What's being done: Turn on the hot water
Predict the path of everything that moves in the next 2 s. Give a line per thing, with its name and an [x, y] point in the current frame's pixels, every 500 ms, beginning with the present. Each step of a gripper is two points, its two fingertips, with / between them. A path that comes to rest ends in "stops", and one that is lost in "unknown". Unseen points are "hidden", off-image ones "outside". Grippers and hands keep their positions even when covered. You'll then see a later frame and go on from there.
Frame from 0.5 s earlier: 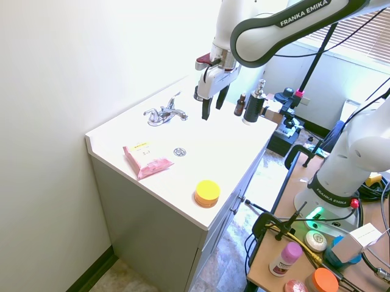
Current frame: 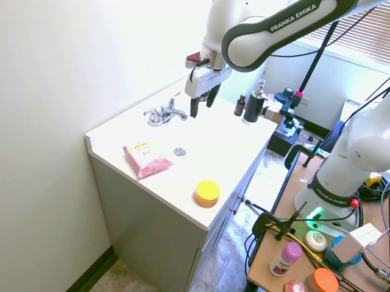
robot gripper: [193, 117]/[208, 107] [158, 113]/[177, 104] [144, 113]/[163, 103] [147, 114]/[165, 103] [161, 115]/[178, 104]

